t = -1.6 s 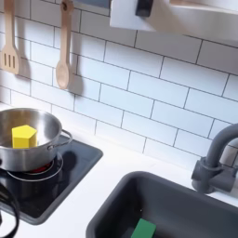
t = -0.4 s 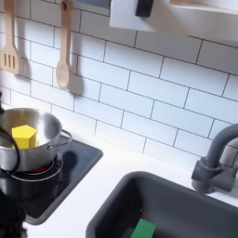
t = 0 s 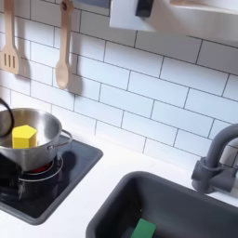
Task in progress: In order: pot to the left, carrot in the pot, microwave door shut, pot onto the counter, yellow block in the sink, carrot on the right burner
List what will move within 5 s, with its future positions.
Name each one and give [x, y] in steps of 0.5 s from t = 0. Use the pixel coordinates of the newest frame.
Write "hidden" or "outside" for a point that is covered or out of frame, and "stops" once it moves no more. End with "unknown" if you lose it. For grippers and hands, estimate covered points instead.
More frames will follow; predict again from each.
gripper: outside outside outside outside [0, 24] [1, 6] outside outside outside outside outside

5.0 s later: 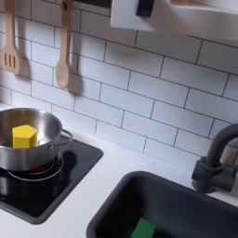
gripper: outside outside outside outside [26, 18] [16, 7] outside outside outside outside outside

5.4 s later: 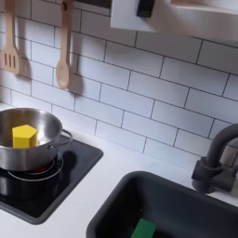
gripper: outside outside [9, 13] [2, 44] outside [15, 97] [26, 111] [31, 120] [35, 125] [42, 133] [41, 140]

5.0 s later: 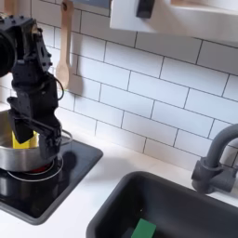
steel pot: [25, 139] [25, 139] [25, 139] [18, 141] [14, 138] [9, 135] [6, 133] [4, 133] stops
yellow pentagonal block: [24, 138] [24, 138] [24, 138] [15, 140] [11, 136] [4, 133] [2, 132] stops
gripper: [41, 140] [40, 145] [40, 151] [42, 149] [41, 139] [31, 136] [24, 133] [22, 133] [24, 110] [3, 89] outside

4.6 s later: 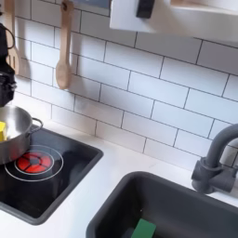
steel pot: [4, 134] [4, 134] [4, 134] [4, 134] [4, 134] [4, 134] [4, 134] [7, 135] [12, 138] [14, 139] [15, 139]
yellow pentagonal block: [1, 132] [1, 132] [1, 132] [1, 132] [1, 132] [1, 132] [2, 133] [4, 134] [7, 136] [9, 137] [10, 137]

